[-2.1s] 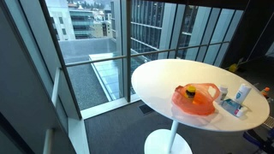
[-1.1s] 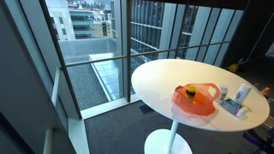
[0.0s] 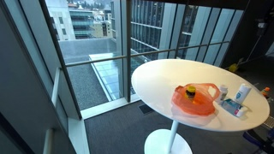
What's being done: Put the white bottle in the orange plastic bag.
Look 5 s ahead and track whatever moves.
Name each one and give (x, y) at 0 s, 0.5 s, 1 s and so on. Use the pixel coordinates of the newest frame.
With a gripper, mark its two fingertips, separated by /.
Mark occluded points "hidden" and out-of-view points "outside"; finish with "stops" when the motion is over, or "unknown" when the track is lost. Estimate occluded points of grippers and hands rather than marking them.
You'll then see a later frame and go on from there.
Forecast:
white bottle with blue logo: (242, 94) (242, 94) (242, 94) (242, 94) (242, 94) (242, 94) (242, 94) (243, 94) (244, 94) (246, 90) (244, 79)
black robot gripper: outside (254, 42)/(272, 46) (251, 44)/(271, 48) (242, 52)/(265, 56) (236, 64)/(259, 67) (236, 72)/(259, 75) (238, 79)/(260, 81) (240, 84)/(258, 85) (242, 88)/(253, 87) (244, 84)/(254, 82) (241, 72)/(253, 71)

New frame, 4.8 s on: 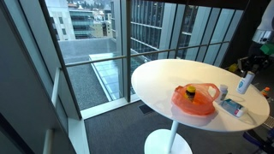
white bottle with blue logo: (245, 83) (241, 73) (243, 71) (243, 71) (237, 71) (226, 71) (210, 75) (201, 79) (196, 83) (195, 88) (194, 90)
black robot gripper: (243, 77)/(254, 75) (239, 66)/(251, 65) (241, 63)/(253, 62) (240, 64)/(253, 62) (234, 64)/(247, 63) (223, 65)/(235, 63) (208, 70)/(219, 67) (199, 73)/(209, 71) (196, 77)/(205, 75) (194, 82)/(203, 79) (193, 83)/(202, 81)

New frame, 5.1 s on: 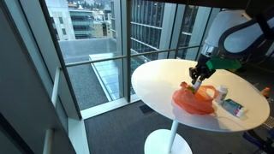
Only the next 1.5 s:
black robot gripper: (193, 83)/(202, 81) (194, 79)/(205, 77) (195, 76)/(209, 74) (196, 72)/(212, 71)

